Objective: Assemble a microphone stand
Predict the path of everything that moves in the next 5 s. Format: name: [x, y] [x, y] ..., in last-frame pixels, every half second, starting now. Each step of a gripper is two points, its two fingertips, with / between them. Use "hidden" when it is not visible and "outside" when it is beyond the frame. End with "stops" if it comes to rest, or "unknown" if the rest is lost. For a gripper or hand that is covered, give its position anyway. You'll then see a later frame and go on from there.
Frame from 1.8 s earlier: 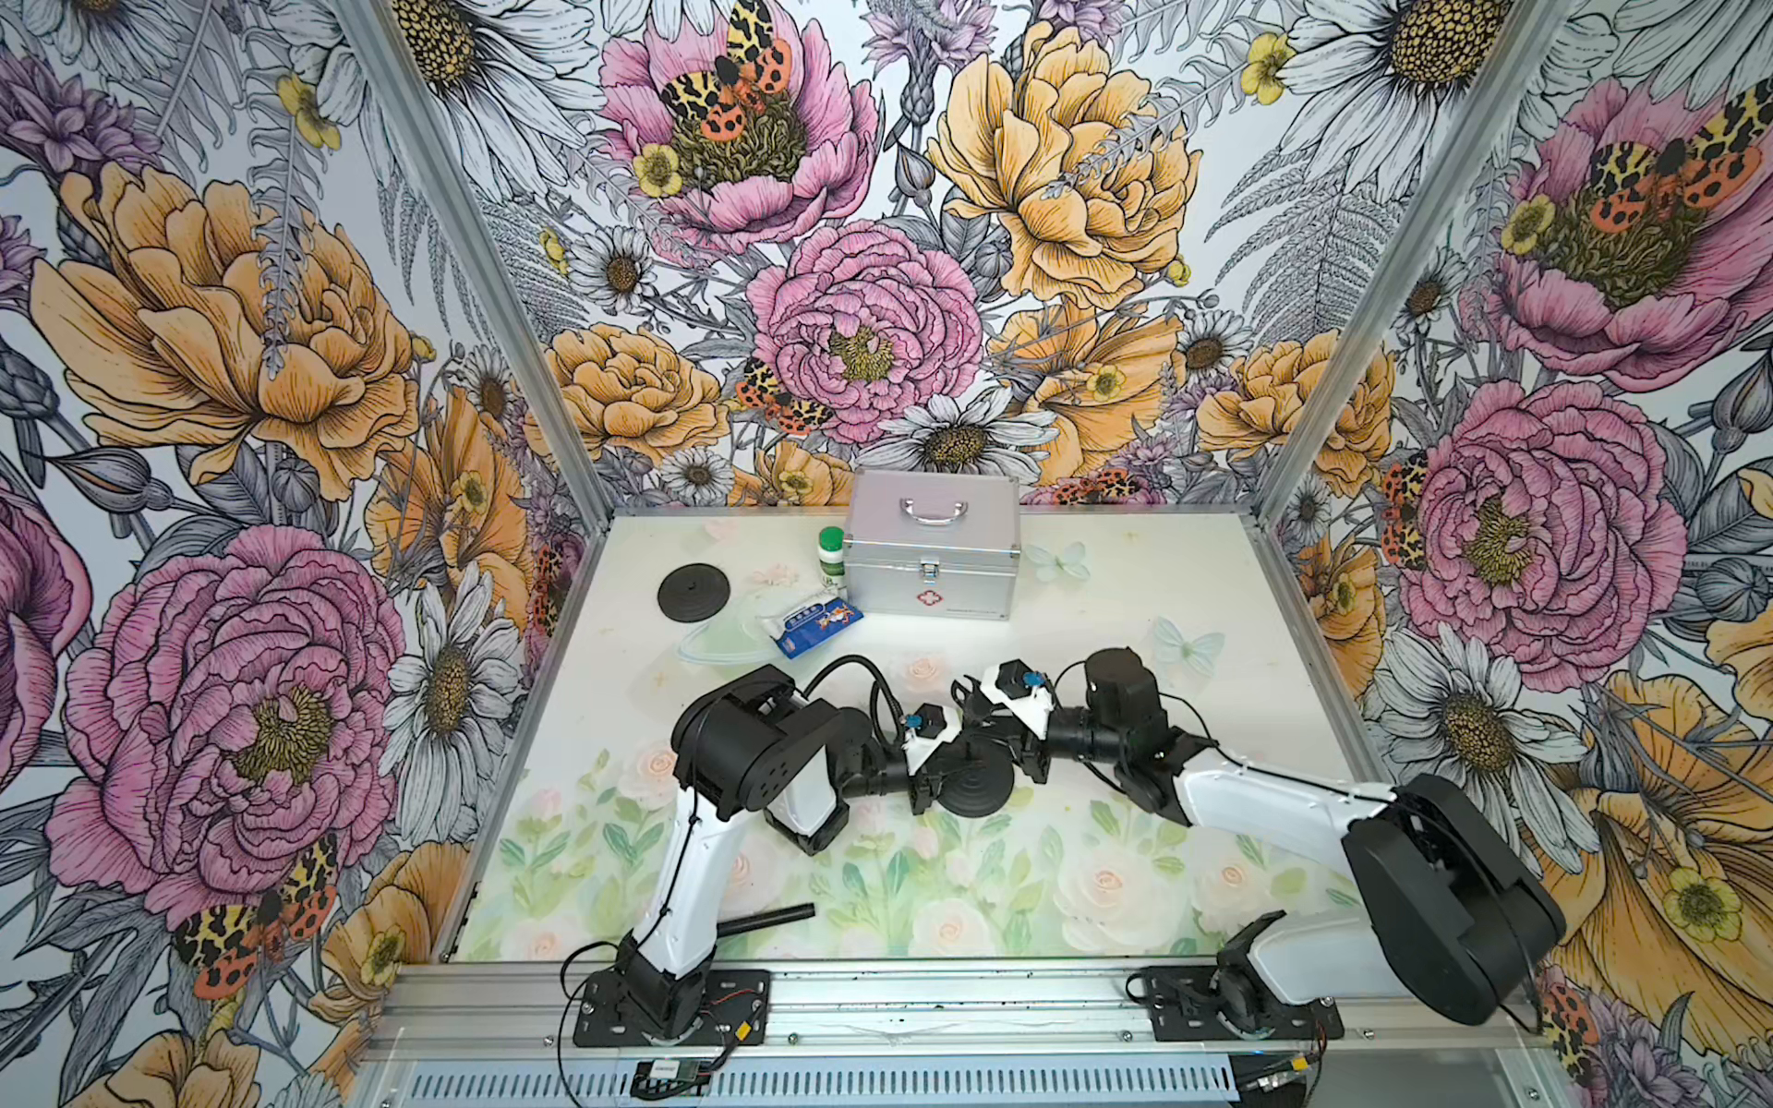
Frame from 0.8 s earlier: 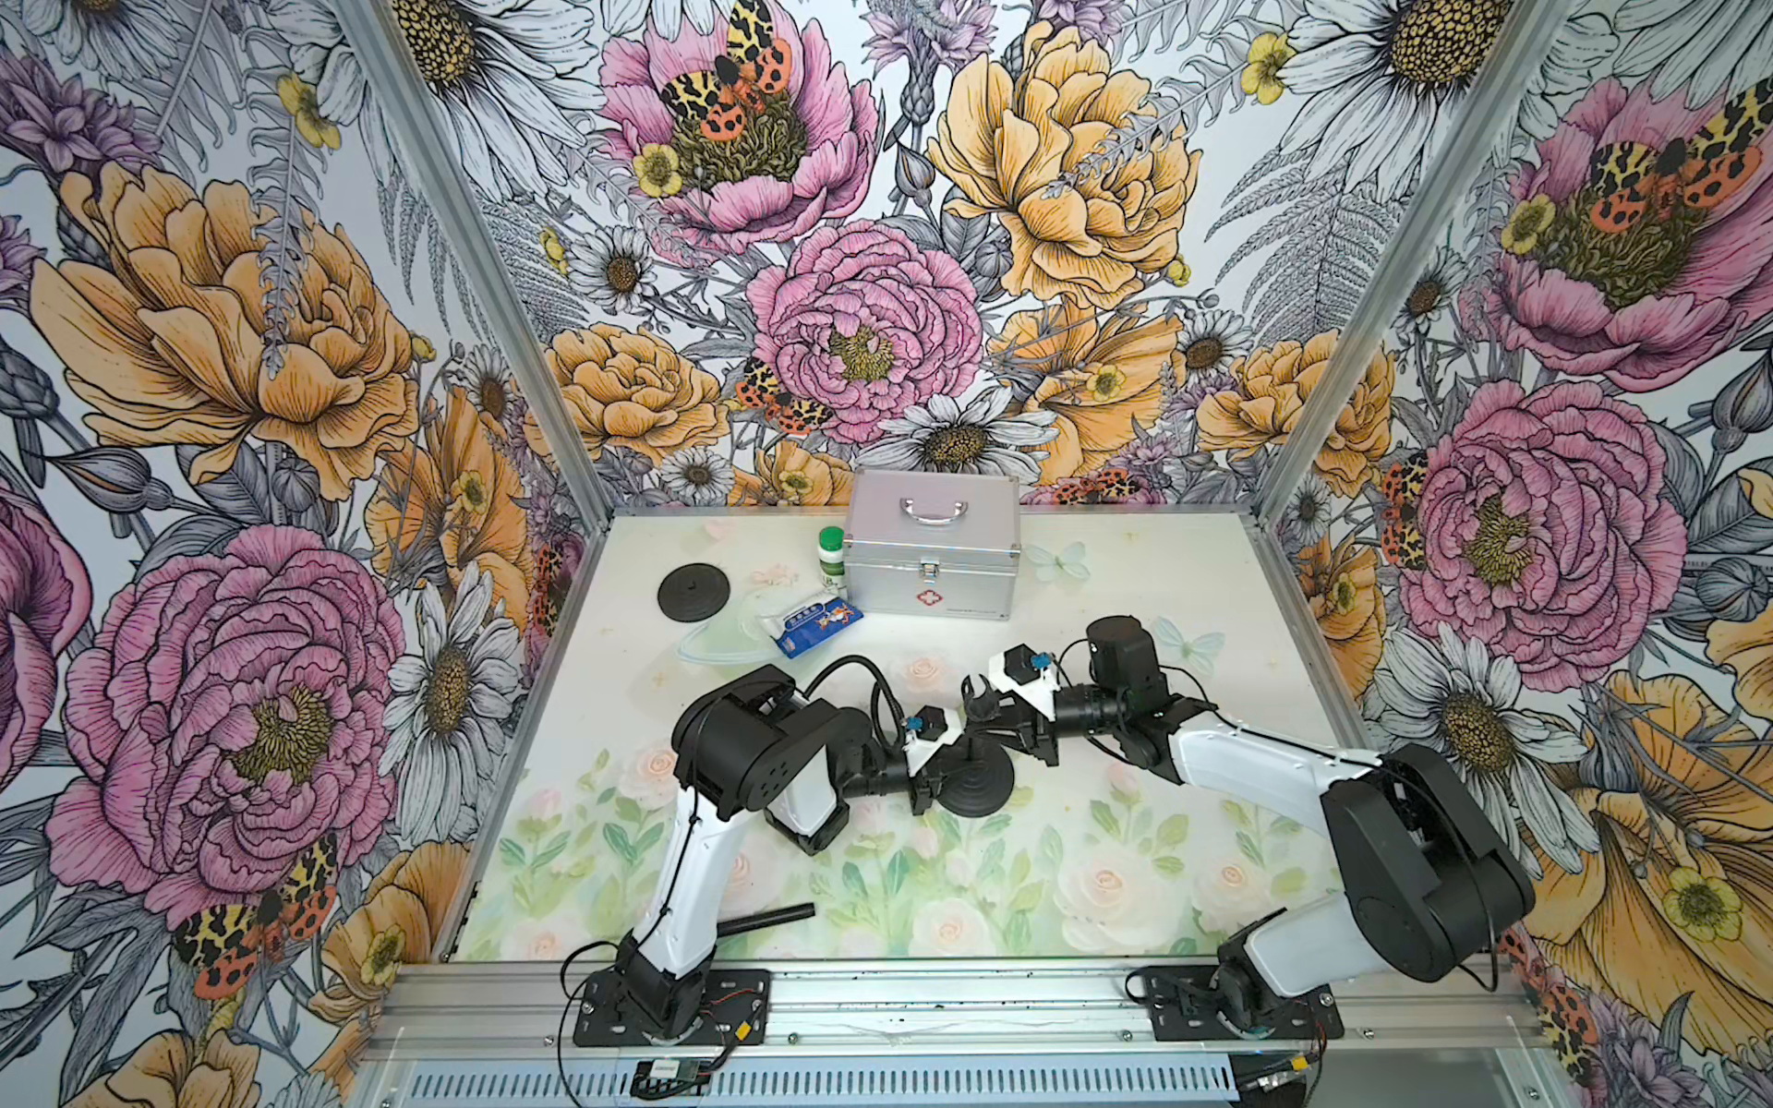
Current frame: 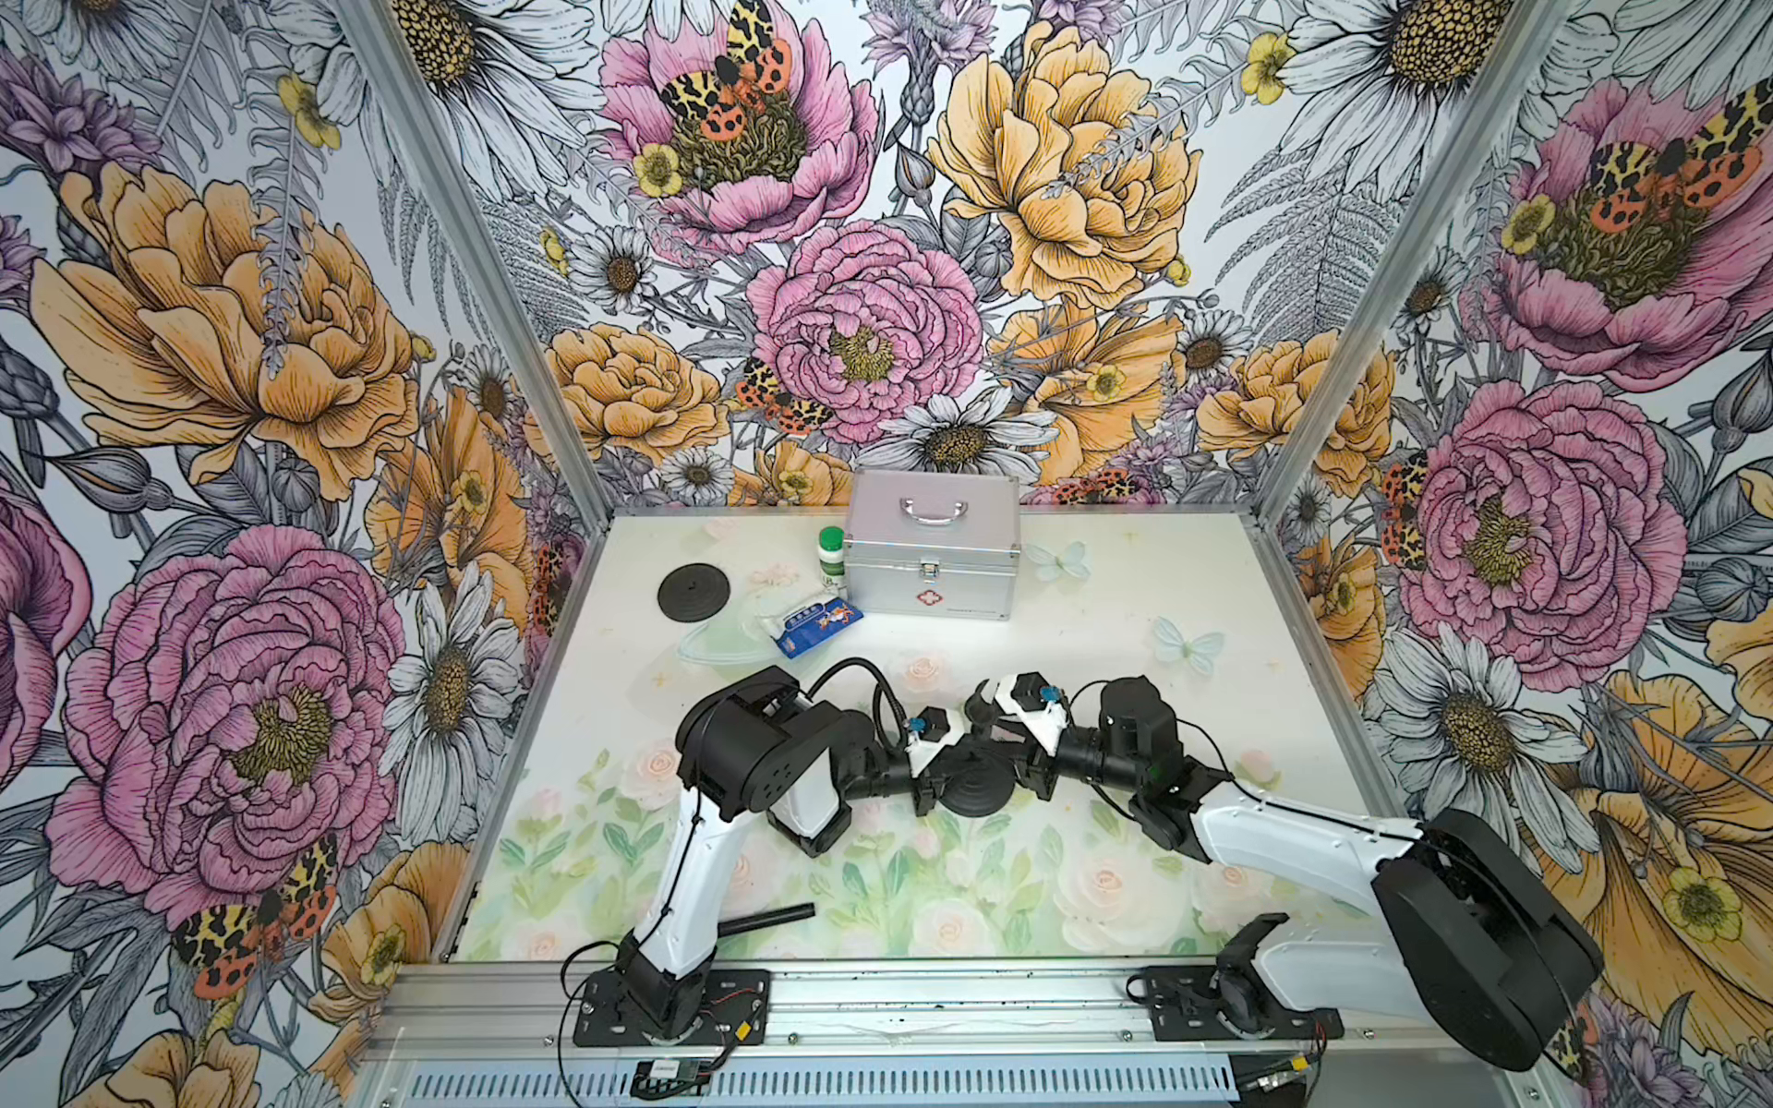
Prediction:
robot's right gripper: [968, 745]/[979, 719] [969, 737]/[968, 719] [957, 729]/[966, 719] [979, 744]/[993, 718] [958, 730]/[959, 709] [958, 721]/[968, 708] [972, 733]/[983, 710] [969, 722]/[970, 714] [963, 711]/[976, 701] [982, 739]/[1023, 678] [1008, 733]/[1051, 681]

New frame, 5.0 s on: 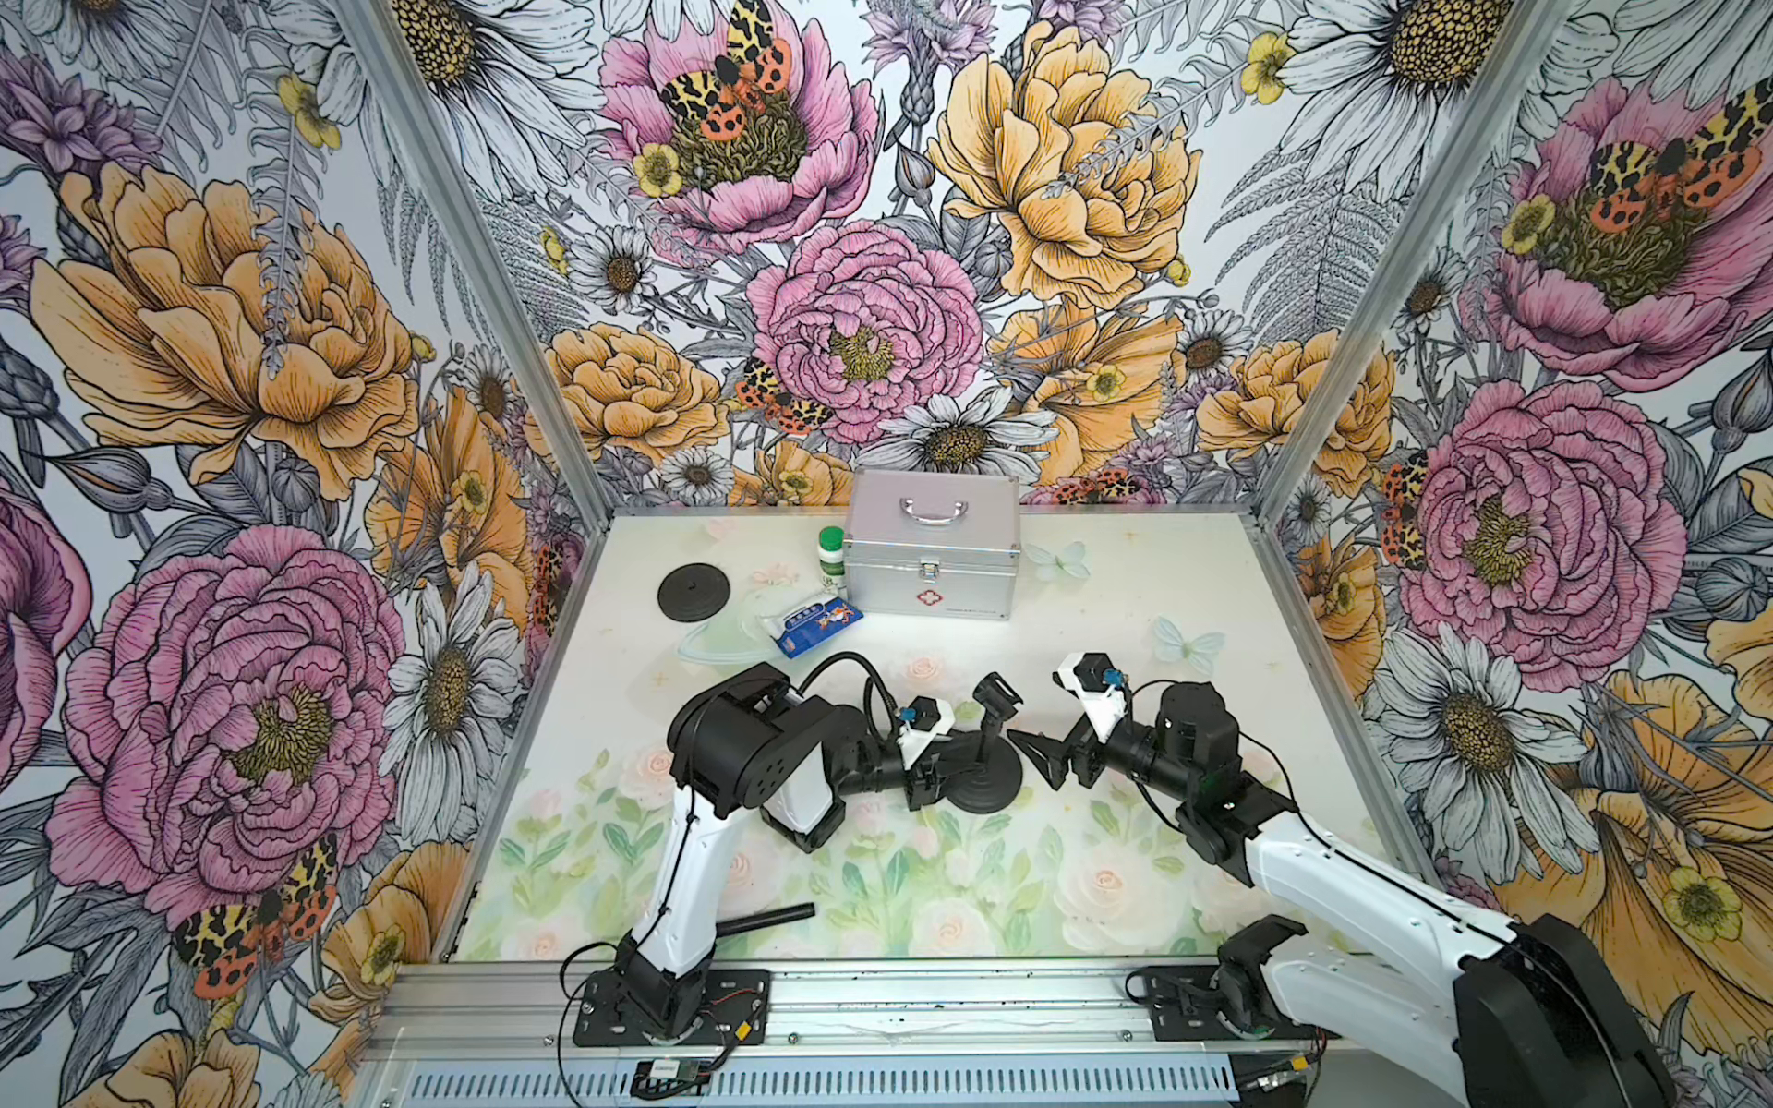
robot's right gripper: [1008, 733]/[1051, 681] [980, 740]/[989, 689] [978, 720]/[980, 707] [969, 720]/[981, 710] [985, 738]/[1001, 701] [972, 728]/[972, 712] [964, 717]/[976, 705] [977, 740]/[989, 709] [965, 712]/[969, 697] [972, 705]/[986, 695] [985, 741]/[997, 713]

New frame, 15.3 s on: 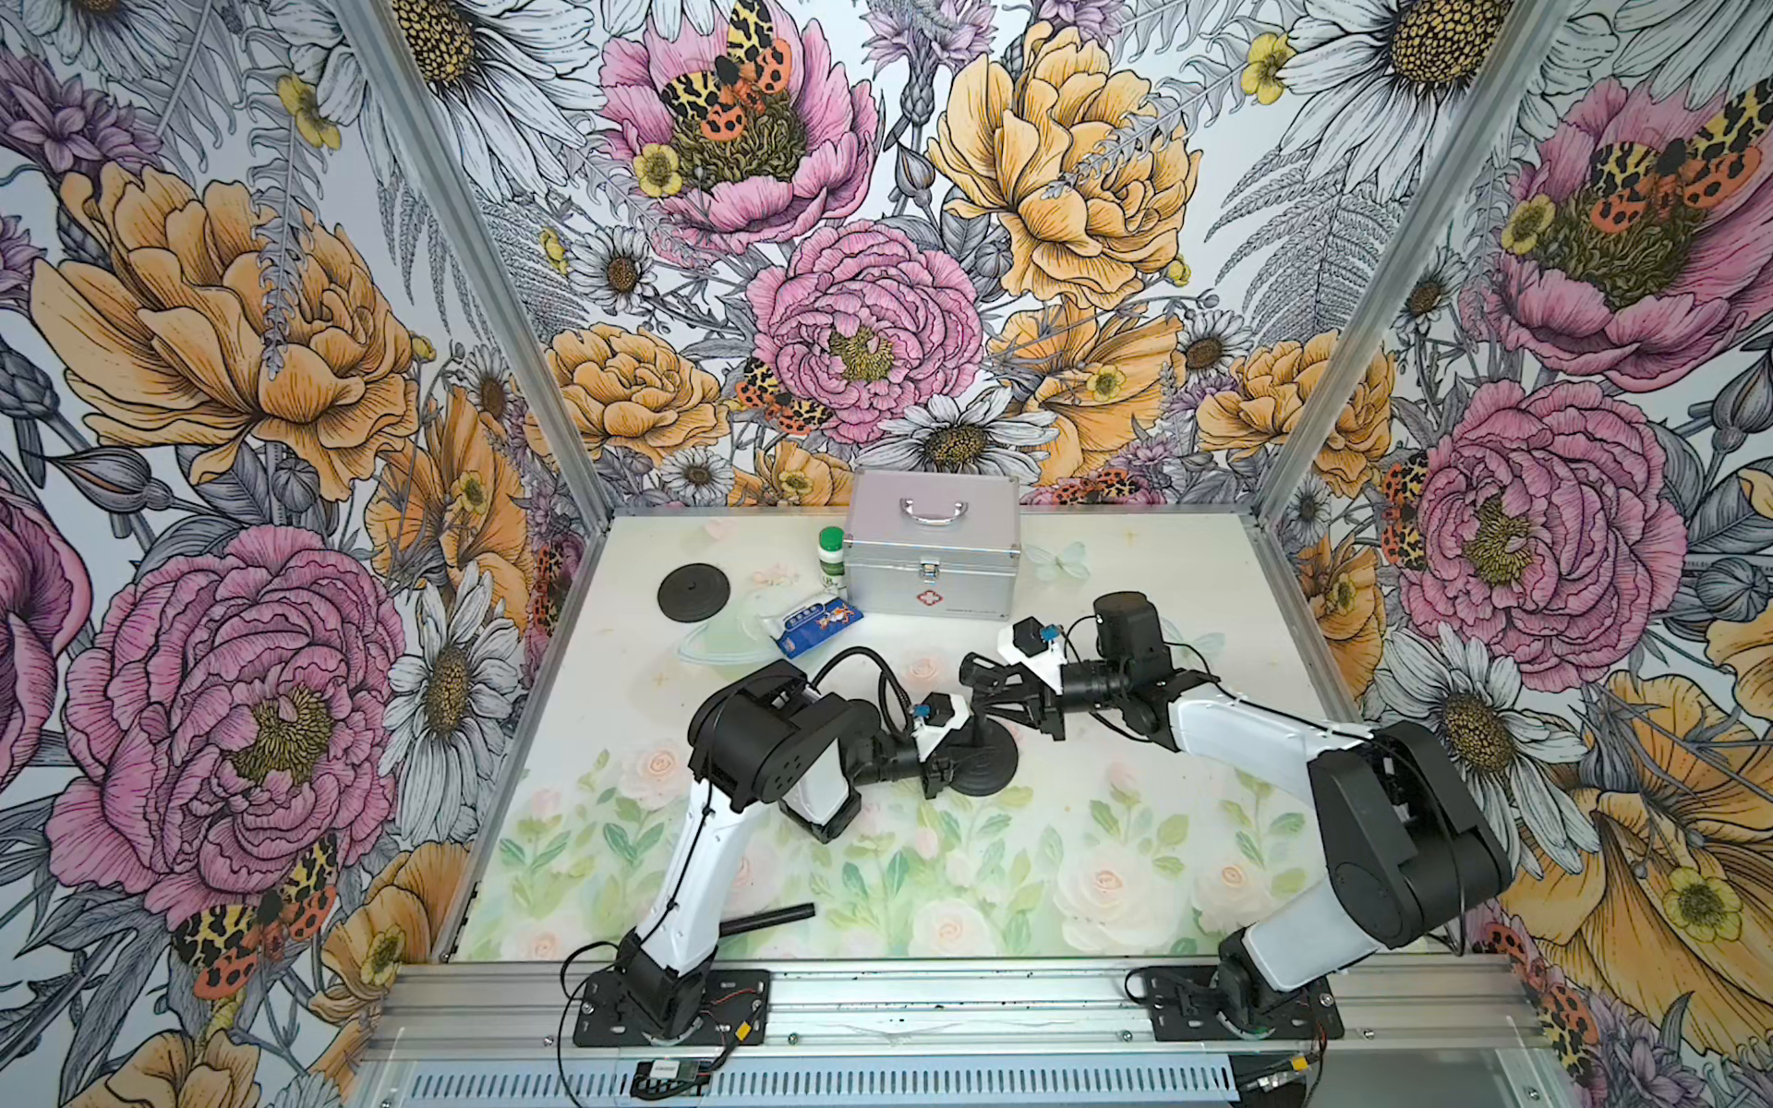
robot's right gripper: [975, 702]/[976, 689] [970, 701]/[982, 693] [975, 730]/[988, 700] [969, 709]/[969, 696] [962, 700]/[973, 689] [964, 693]/[982, 672] [979, 721]/[979, 690] [989, 717]/[988, 702] [980, 713]/[988, 701] [999, 719]/[1013, 689] [988, 706]/[989, 695]

